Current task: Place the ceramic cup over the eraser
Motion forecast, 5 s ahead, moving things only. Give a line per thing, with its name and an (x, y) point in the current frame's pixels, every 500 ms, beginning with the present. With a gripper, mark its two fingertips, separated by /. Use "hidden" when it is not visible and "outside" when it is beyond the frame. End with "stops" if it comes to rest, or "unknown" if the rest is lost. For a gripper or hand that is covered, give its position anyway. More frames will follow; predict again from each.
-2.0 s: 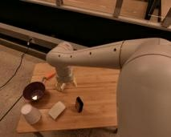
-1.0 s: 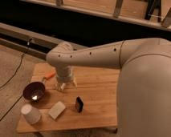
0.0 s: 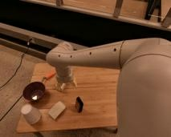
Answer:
robot's right gripper: (59, 90)/(76, 88) (59, 90)/(76, 88) (59, 90)/(76, 88) (59, 90)/(76, 88) (49, 94)/(66, 88) (35, 102)/(52, 92) (26, 107)/(43, 94) (23, 114)/(37, 98) (22, 116)/(35, 100) (20, 118)/(34, 102) (20, 120)/(33, 104)

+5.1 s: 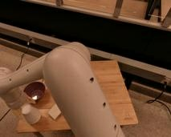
white cup: (32, 114) (32, 114) (32, 114) (31, 109) (34, 101) (44, 96) (55, 93) (60, 93) (66, 95) (72, 97) (77, 99)
robot's right gripper: (20, 120)/(33, 104) (22, 119)/(30, 108) (26, 114)/(28, 111) (25, 109)/(28, 105) (28, 99)/(31, 96) (39, 92)/(42, 89) (51, 90)/(55, 87) (56, 89)/(59, 87) (63, 89)/(66, 87) (69, 90)/(73, 89) (75, 92)/(78, 91)

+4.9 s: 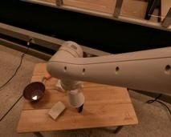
white cup: (76, 99) (81, 100) (80, 100) (78, 100) (78, 100) (79, 102) (80, 104) stops
robot's right gripper: (73, 92)/(77, 91) (78, 93)/(82, 92) (79, 93)/(83, 92) (77, 94)/(80, 93) (77, 94)/(80, 93) (78, 96)/(82, 95) (78, 99)/(81, 98) (77, 100)/(80, 99) (78, 100)/(81, 99) (73, 102)/(85, 99) (71, 102)/(87, 97)

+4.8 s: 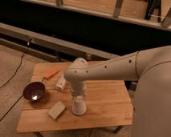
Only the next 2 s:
white cup: (79, 106) (80, 104) (80, 104) stops
robot's right gripper: (71, 102)/(87, 98) (70, 101)/(86, 96) (70, 99)/(85, 95) (71, 93)/(87, 89) (77, 89)/(94, 86)

